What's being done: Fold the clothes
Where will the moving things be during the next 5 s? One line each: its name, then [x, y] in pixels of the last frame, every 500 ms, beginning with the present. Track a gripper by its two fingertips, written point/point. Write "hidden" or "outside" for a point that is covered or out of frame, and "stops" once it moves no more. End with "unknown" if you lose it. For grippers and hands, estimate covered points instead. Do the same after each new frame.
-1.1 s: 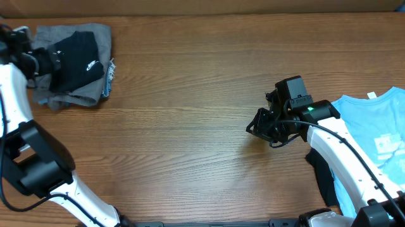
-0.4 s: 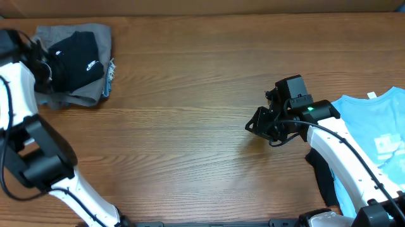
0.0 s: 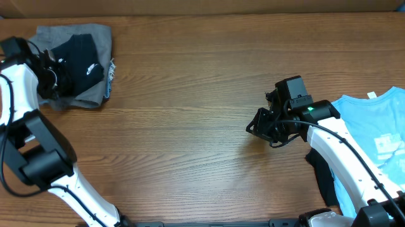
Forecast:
robot's left gripper: [69, 86]/[74, 82] [72, 63]/[111, 62] [96, 107]/[144, 113] [96, 103]/[144, 107] [100, 100]/[147, 104] [103, 98]/[149, 102] [106, 96]/[151, 100] [109, 94]/[154, 98] [109, 94]/[154, 98] [105, 69]/[151, 71] [89, 96]/[131, 96]
robot's right gripper: [248, 130]/[254, 133] [252, 113]/[259, 115] [280, 100]/[314, 95] [280, 111]/[313, 108] [287, 91]/[326, 80] [290, 119]/[328, 108] [280, 130]/[313, 120] [274, 135]/[305, 126] stops

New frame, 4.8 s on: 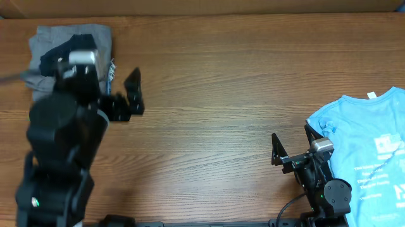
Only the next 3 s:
robot's left gripper: [90, 74]/[134, 73] [97, 120]/[137, 124] [112, 127]/[147, 131] [117, 132]/[151, 136] stops

